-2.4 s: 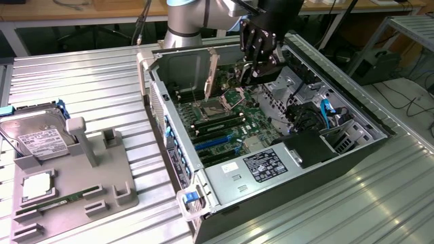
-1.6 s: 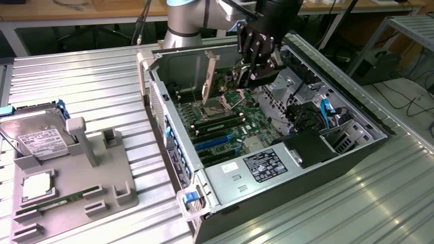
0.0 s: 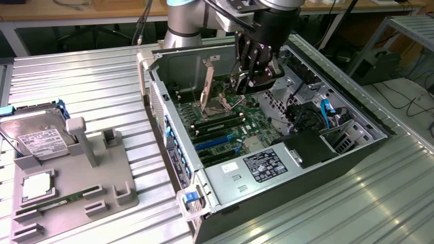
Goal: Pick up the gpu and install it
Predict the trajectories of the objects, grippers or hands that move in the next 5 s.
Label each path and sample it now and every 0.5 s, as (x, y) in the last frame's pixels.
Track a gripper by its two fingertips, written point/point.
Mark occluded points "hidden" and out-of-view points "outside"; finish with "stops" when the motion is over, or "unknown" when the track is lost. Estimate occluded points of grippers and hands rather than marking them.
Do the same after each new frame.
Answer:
graphics card with metal bracket: (233, 89) (233, 90) (232, 92) (231, 94) (231, 95) (230, 95) (229, 94) (228, 96) (228, 99) (227, 101) (226, 103)
gripper: (243, 84)/(247, 90) (243, 85)/(247, 91) (242, 86)/(246, 93) (242, 88)/(246, 94) (241, 89)/(245, 95) (240, 89)/(244, 95) (239, 89)/(243, 95) (239, 89)/(243, 96) (239, 93)/(243, 100) (237, 96)/(241, 102) (236, 97)/(240, 104)

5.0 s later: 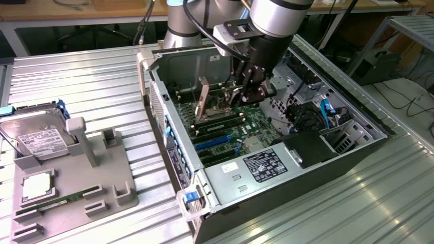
graphics card with metal bracket: (226, 103) (224, 105) (223, 106) (222, 108) (220, 109) (219, 111) (219, 112) (219, 112) (218, 113) (218, 116) (217, 118)
gripper: (236, 97)/(240, 104) (235, 98)/(239, 105) (234, 99)/(238, 106) (233, 102)/(237, 108) (230, 103)/(234, 110) (230, 104)/(234, 111) (230, 105)/(234, 112) (230, 105)/(234, 112) (228, 106)/(232, 113) (227, 107)/(231, 114) (227, 110)/(230, 117)

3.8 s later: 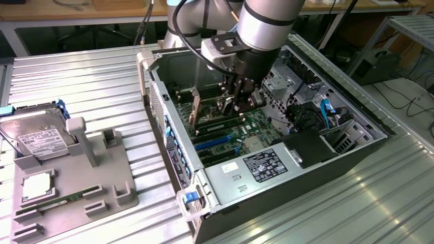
graphics card with metal bracket: (218, 113) (218, 115) (217, 117) (217, 119) stops
gripper: (229, 106)/(233, 112) (228, 106)/(231, 113) (227, 109)/(231, 116) (226, 112)/(230, 119) (227, 115)/(230, 122) stops

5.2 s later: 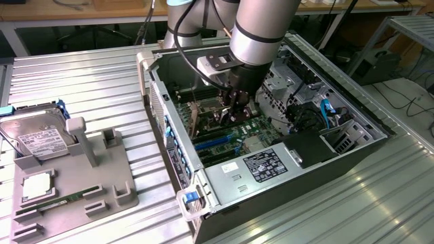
graphics card with metal bracket: (216, 122) (216, 123) (215, 124) (214, 125) (214, 126) (214, 127) (213, 128) (212, 130) (212, 131) stops
gripper: (226, 116)/(230, 122) (226, 116)/(230, 122) (226, 116)/(230, 122) (225, 116)/(229, 122) (224, 118)/(227, 124) (223, 121)/(226, 127) (222, 121)/(226, 128) (221, 122)/(225, 128) (221, 123)/(224, 129) stops

